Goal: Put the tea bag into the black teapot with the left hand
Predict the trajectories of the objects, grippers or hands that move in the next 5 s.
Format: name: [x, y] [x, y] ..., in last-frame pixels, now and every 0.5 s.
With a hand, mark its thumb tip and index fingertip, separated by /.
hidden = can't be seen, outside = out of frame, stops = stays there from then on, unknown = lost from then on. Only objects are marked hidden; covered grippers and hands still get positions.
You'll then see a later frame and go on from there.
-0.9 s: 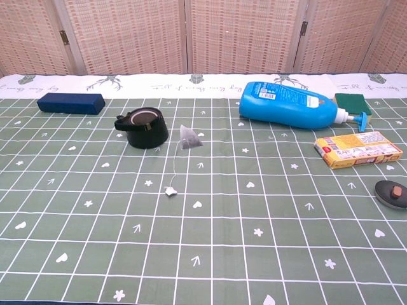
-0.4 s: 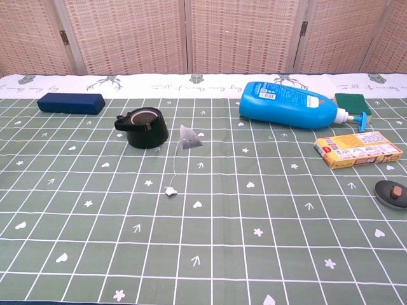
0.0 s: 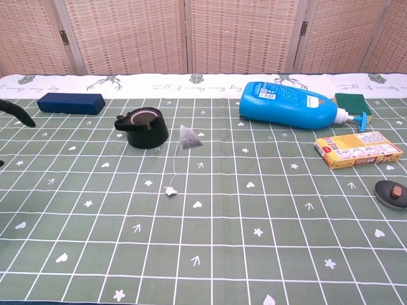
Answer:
pyramid tea bag: [189, 139] [189, 139] [189, 139] [189, 139] [189, 139] [189, 139] [189, 139] [189, 139] [189, 139] [189, 139] [153, 144]
left robot hand: [3, 163]/[34, 126] [65, 169]/[85, 146] [108, 182]/[124, 164] [139, 193]/[152, 178] [157, 198]/[168, 184] [168, 199]/[176, 187] [173, 195]/[176, 189] [173, 192]/[174, 189] [163, 170]/[165, 167] [155, 115]/[157, 112] [160, 65]/[162, 62]

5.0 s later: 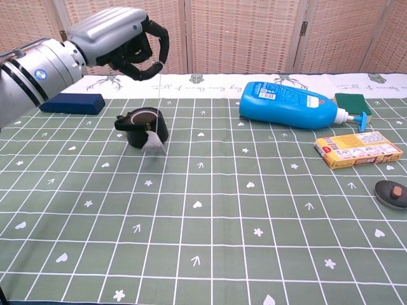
pyramid tea bag: [153, 144] [182, 91] [129, 109] [142, 114] [144, 116] [144, 116] [144, 116] [144, 116] [144, 117] [144, 118] [144, 120]
left robot hand: [160, 65]/[162, 62] [155, 26]/[157, 23] [134, 27]/[136, 24] [131, 49]/[133, 46] [109, 115]/[111, 112] [103, 121]/[120, 93] [98, 121]/[125, 85] [102, 119]/[133, 93] [109, 121]/[141, 105] [114, 129]/[143, 113] [119, 135]/[148, 117]

